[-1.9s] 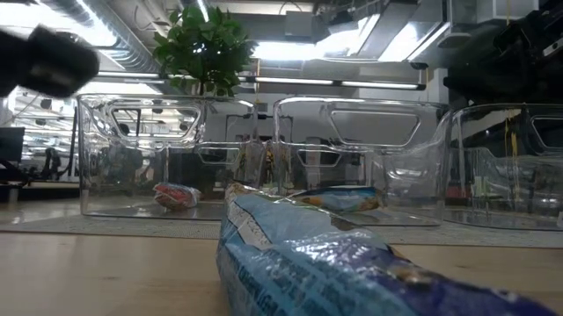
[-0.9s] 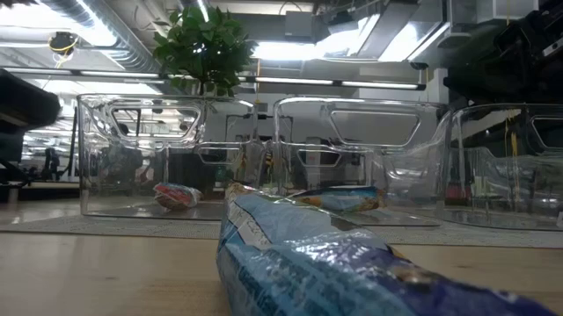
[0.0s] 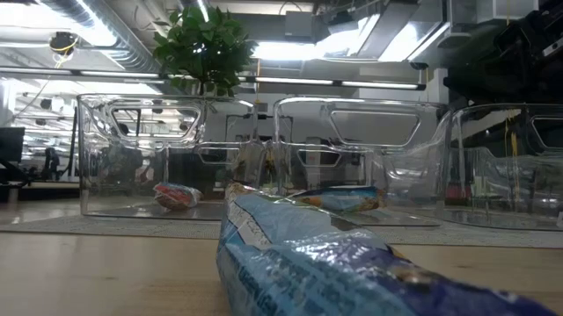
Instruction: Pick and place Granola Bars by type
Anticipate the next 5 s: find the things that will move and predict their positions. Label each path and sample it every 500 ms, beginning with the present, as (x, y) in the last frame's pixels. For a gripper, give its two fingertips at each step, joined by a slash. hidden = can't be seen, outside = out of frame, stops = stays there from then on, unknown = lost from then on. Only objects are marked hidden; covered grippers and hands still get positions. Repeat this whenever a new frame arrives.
blue and red granola bar: hidden hidden hidden hidden hidden (230, 91) (211, 127) (205, 156) (195, 177) stops
robot's left gripper: outside outside outside outside (186, 50)/(186, 50) (213, 97)/(213, 97) (203, 129)/(203, 129) (190, 154)/(190, 154) (186, 155)/(192, 150) (222, 112)/(230, 98) outside

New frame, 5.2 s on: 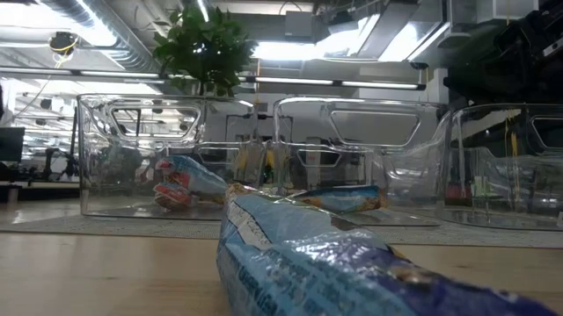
blue and purple granola bar: (343, 268) (343, 268) (343, 268) (343, 268) (343, 268) (359, 270) (378, 274) (408, 174) hidden hidden hidden
robot's left gripper: outside outside outside outside (298, 130)/(239, 112) (314, 193)/(248, 181) (307, 245)/(271, 250) (282, 223)/(282, 223) outside outside outside

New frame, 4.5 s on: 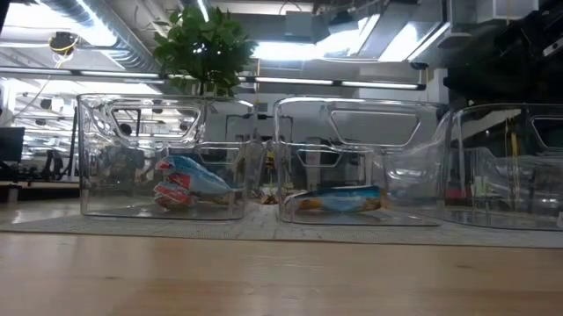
blue and purple granola bar: hidden hidden hidden (286, 7) (288, 8) (289, 6) (290, 2) (290, 2) (301, 3) (318, 5) (336, 6)
robot's left gripper: outside outside outside (285, 1)/(285, 1) (286, 10)/(286, 9) (289, 5)/(289, 5) outside outside outside outside outside
robot's right gripper: (449, 73)/(442, 79) (449, 73)/(442, 79) (449, 72)/(442, 78) (451, 18)/(444, 27) outside outside outside outside outside outside outside

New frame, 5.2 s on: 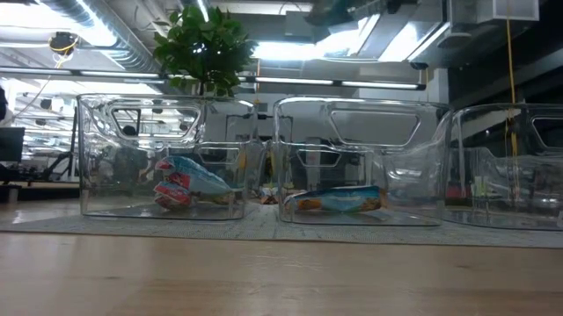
blue and purple granola bar: (343, 7) (398, 10) (441, 72) (474, 139) (480, 167) (480, 181) (464, 208) stops
robot's right gripper: outside outside (462, 62)/(460, 67) (465, 118)/(464, 122) (468, 142)/(467, 147) (479, 148)/(476, 158) (482, 131)/(479, 156) outside/(494, 45) outside outside/(523, 133) outside/(500, 124)

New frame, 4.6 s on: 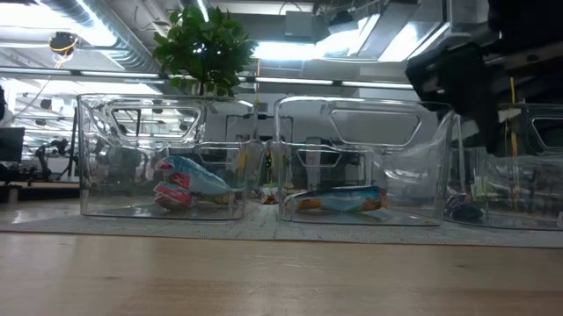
robot's right gripper: outside/(497, 151) outside/(516, 116) outside outside outside outside outside outside outside outside outside

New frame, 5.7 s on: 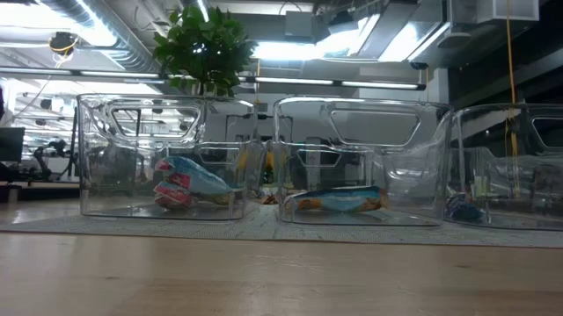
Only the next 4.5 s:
blue and red granola bar: hidden hidden hidden hidden (228, 11) (221, 35) (215, 80) (205, 121) (201, 144) (216, 173)
robot's left gripper: outside outside outside outside outside (226, 22)/(226, 22) (235, 68)/(235, 68) (215, 112)/(215, 112) (215, 138)/(215, 138) (216, 141)/(218, 136)

